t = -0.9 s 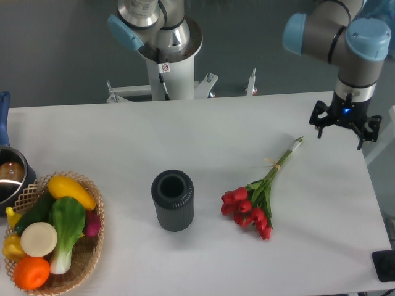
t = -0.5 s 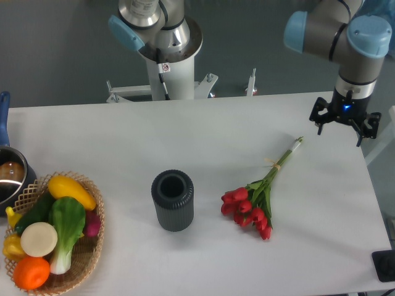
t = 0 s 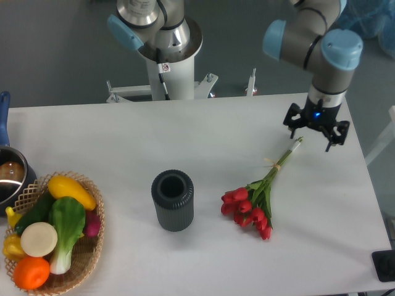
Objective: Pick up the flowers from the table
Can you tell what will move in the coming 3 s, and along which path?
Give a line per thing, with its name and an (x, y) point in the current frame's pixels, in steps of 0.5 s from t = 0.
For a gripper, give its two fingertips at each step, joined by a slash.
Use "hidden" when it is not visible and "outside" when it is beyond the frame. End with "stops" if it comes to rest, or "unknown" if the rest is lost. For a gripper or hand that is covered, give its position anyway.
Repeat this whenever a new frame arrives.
bouquet of red tulips: (260, 191) (260, 191) (260, 191) (260, 191) (266, 190) (283, 181) (295, 173)
gripper: (327, 147)/(295, 135) (294, 173)/(264, 158) (280, 186)/(251, 170) (268, 197)/(250, 188) (262, 191)/(262, 191) (287, 181)/(287, 181) (299, 170)/(299, 170)

